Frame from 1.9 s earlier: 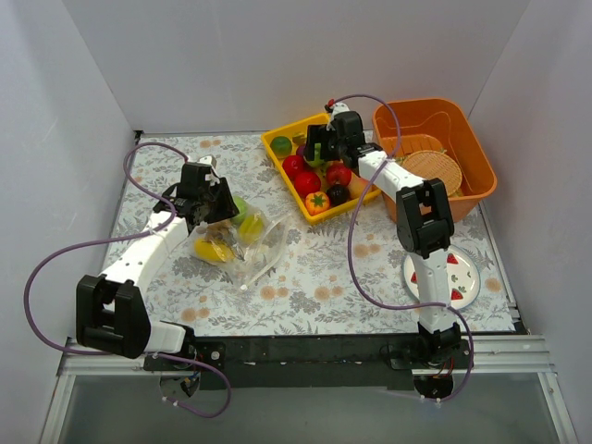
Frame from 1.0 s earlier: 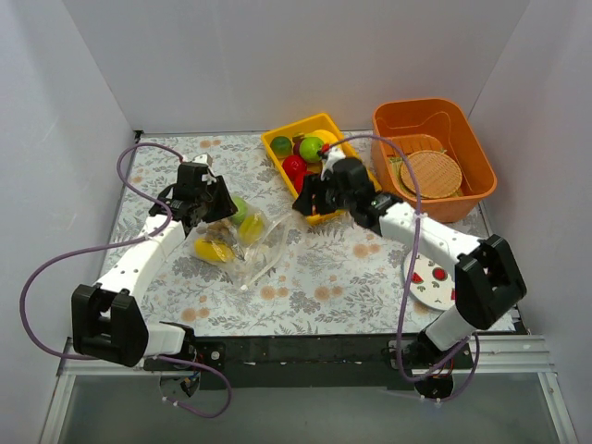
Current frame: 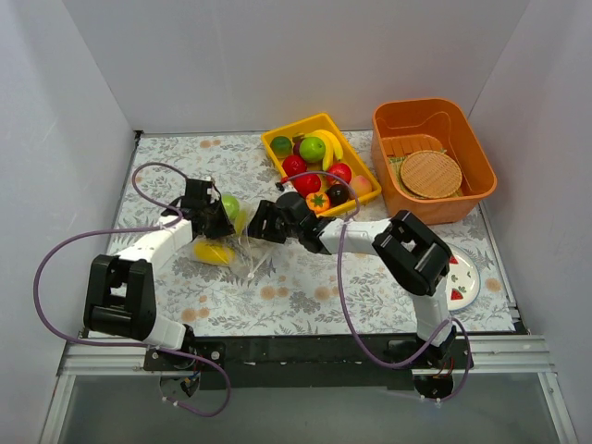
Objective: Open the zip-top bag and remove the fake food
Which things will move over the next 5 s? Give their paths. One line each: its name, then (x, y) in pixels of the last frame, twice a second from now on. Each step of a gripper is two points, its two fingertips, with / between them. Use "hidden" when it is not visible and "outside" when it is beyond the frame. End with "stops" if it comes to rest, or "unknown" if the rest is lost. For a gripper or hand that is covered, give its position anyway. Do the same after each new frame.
brown longan bunch: (222, 235) (219, 233) (216, 232) (214, 231) (215, 230) (218, 231) (226, 238) (236, 244) (243, 248) (249, 250) (255, 249)
yellow starfruit: (240, 222) (242, 222) (242, 222) (238, 223) (237, 223) (237, 226) (241, 230) (244, 233) stops
robot's left gripper: (232, 231)/(234, 230) (230, 227)/(234, 226) (203, 220)/(207, 217) (193, 240)/(194, 238) (188, 239)/(189, 238) (187, 242)/(188, 241) stops
robot's right gripper: (244, 232)/(258, 235) (241, 249)/(253, 248) (235, 256)/(245, 252) (227, 255)/(236, 250) (236, 256)/(236, 256) (237, 248)/(237, 248) (249, 249)/(249, 249) (251, 246)/(251, 246) (256, 249)/(256, 249) (259, 246)/(259, 246) (264, 242)/(264, 242)

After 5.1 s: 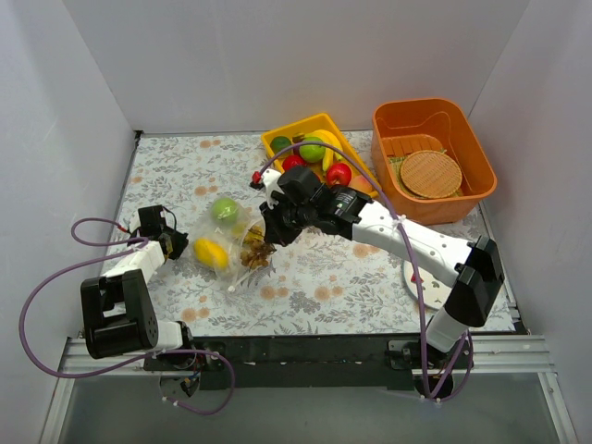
brown longan bunch: (256, 249) (264, 250) (284, 245) (310, 158) (329, 143) (323, 121) (315, 121) stops
robot's left gripper: (184, 245)/(185, 243) (184, 245)/(185, 243) (183, 245)/(184, 244) (183, 242)/(184, 240) (183, 238)/(184, 236) (186, 236)/(187, 234) (188, 234)/(189, 233) (188, 232)/(189, 231) (189, 231)/(190, 230) (185, 220)/(186, 218) (220, 211)/(222, 208)
robot's right gripper: (265, 240)/(265, 240) (273, 240)/(273, 240) (292, 232)/(292, 232) (319, 145)/(319, 145) (339, 126)/(339, 126) (330, 104)/(330, 104) (325, 140)/(325, 140) (320, 141)/(328, 140) (320, 137)/(336, 135) (319, 148)/(335, 146) (267, 254)/(279, 240)

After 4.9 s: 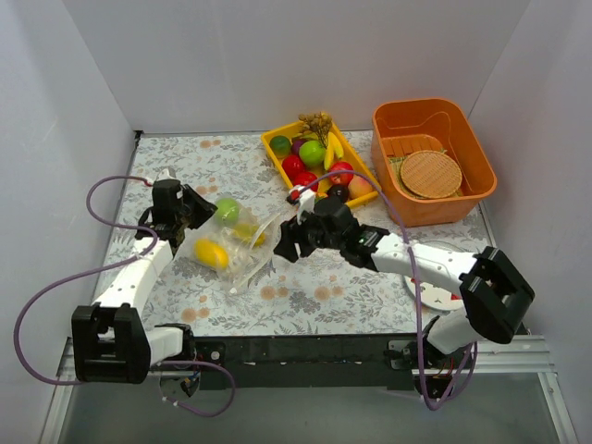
yellow starfruit: (249, 233) (246, 233) (243, 232) (243, 232) (245, 231) (256, 236) (287, 206) hidden (327, 180) stops
light green cabbage: (227, 211) hidden hidden hidden hidden (216, 210) (216, 210) (216, 211) (216, 212) (215, 214) (224, 225)
robot's left gripper: (213, 209)/(215, 206) (236, 210)/(238, 208) (244, 217)/(246, 216) (246, 221)/(248, 220) (241, 224)/(242, 223) (231, 224)/(232, 223) (231, 223)/(232, 223) (234, 220)/(236, 218) (223, 206)/(233, 199) (203, 191)/(206, 188) (212, 214)/(213, 213)
robot's right gripper: (274, 248)/(287, 237) (253, 247)/(264, 232) (245, 247)/(258, 229) (244, 247)/(256, 229) (247, 246)/(258, 232) (254, 251)/(266, 237) (289, 214)/(305, 203) (322, 182)/(338, 177) (320, 181)/(344, 175) (278, 227)/(290, 222) (246, 248)/(255, 243)

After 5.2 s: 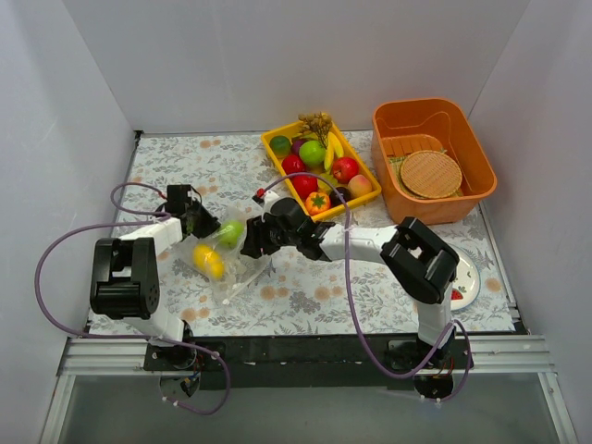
clear zip-top bag: (225, 255) (225, 257) (224, 257) (229, 259) (230, 264) (228, 268) (226, 265) (222, 260) stops
yellow mango: (209, 261) (211, 262) (212, 262) (219, 267) (222, 277) (227, 279) (238, 278) (257, 266) (304, 209) (343, 172) (337, 169)
light green cabbage: (230, 232) (232, 235) (233, 237) (235, 239) (233, 243) hidden (231, 245) (228, 238) stops
robot's left gripper: (220, 226)/(221, 225) (223, 220)/(224, 219) (195, 222)/(196, 220) (201, 249)/(202, 248) (208, 261)/(209, 259) (210, 261)/(211, 259) (208, 256)/(209, 255) (199, 247)/(200, 246) (200, 232)/(201, 231) (204, 216)/(206, 214) (208, 211)/(213, 205)
robot's right gripper: (241, 251)/(253, 245) (254, 262)/(258, 260) (238, 268)/(241, 266) (229, 272)/(237, 267) (217, 283)/(233, 270) (218, 290)/(232, 277) (229, 284)/(243, 272) (248, 282)/(262, 269) (307, 197)/(326, 193) (333, 172)/(351, 172) (326, 164)/(351, 163)

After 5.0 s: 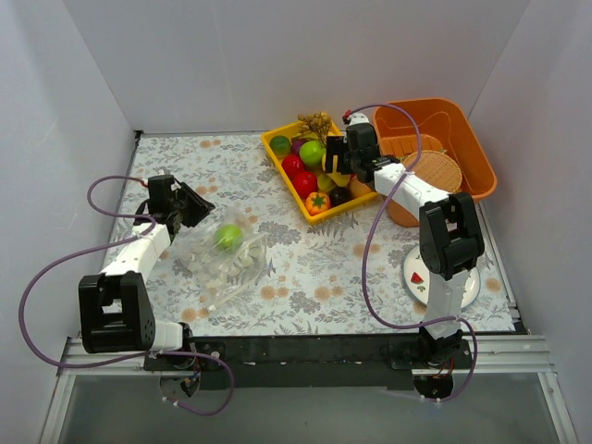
clear zip-top bag: (225, 259) (225, 259) (225, 260) (229, 260) (233, 253) (234, 256) (236, 265) (236, 270) (235, 266) (238, 259) (243, 255)
light green cabbage: (228, 237) (228, 237) (233, 240) (239, 240) (243, 233) (245, 237) (249, 252) (255, 264) (263, 259) (282, 240) (303, 207)
robot's left gripper: (208, 211)/(213, 206) (216, 207)/(218, 205) (225, 228)/(226, 227) (227, 241)/(228, 240) (223, 212)/(225, 210) (245, 218)/(247, 217) (249, 238)/(250, 237) (247, 245)/(248, 244) (246, 242)/(247, 241) (241, 236)/(242, 235) (236, 225)/(238, 224)
robot's right gripper: (327, 164)/(351, 163) (289, 218)/(304, 212) (249, 266)/(258, 260) (235, 272)/(252, 263) (253, 264)/(269, 257) (247, 262)/(264, 255) (239, 253)/(260, 245) (240, 267)/(261, 255) (250, 270)/(270, 258) (263, 257)/(285, 244) (296, 208)/(320, 199)

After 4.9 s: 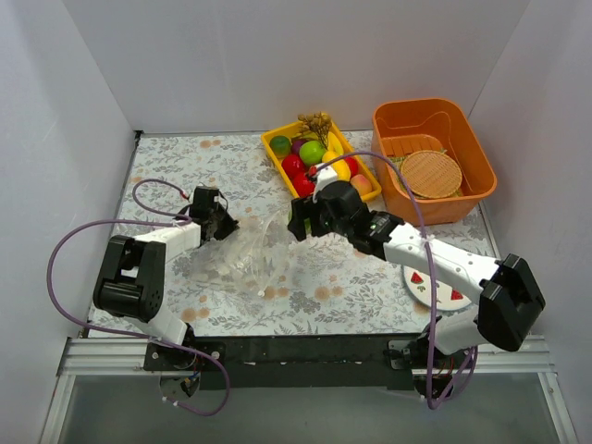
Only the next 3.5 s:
light green cabbage: (301, 218) (312, 155) (313, 164) (316, 171) stops
robot's left gripper: (236, 227)/(238, 226) (235, 213)/(241, 209) (238, 213)/(245, 208) (240, 213)/(247, 208) (240, 213)/(247, 208) (240, 213)/(247, 208) (239, 213)/(248, 207) (235, 210)/(252, 199)
robot's right gripper: (290, 225)/(314, 215) (297, 156)/(320, 150) (302, 163)/(325, 157) (304, 176)/(326, 169) (306, 172)/(329, 165) (306, 173)/(332, 165) (305, 163)/(332, 154) (302, 159)/(331, 151)

